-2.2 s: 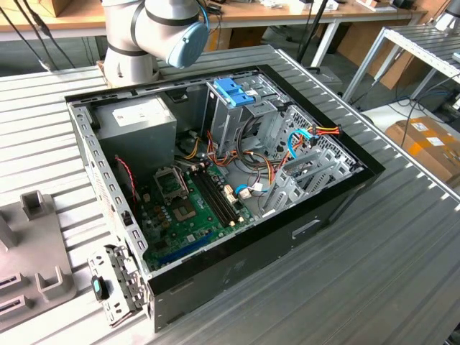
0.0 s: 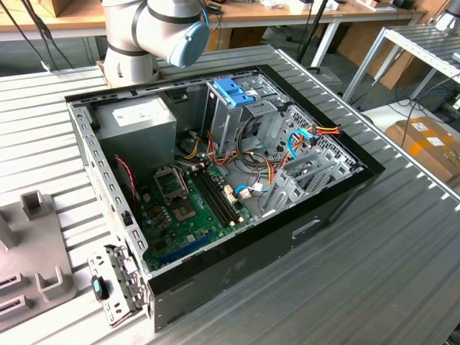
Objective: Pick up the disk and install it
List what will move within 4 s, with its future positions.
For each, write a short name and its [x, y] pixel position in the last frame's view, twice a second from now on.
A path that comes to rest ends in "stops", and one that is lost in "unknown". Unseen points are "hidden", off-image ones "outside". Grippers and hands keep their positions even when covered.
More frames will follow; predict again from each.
hard disk in blue caddy: hidden hidden hidden hidden hidden [7, 103] [10, 93] [13, 84] [15, 75]

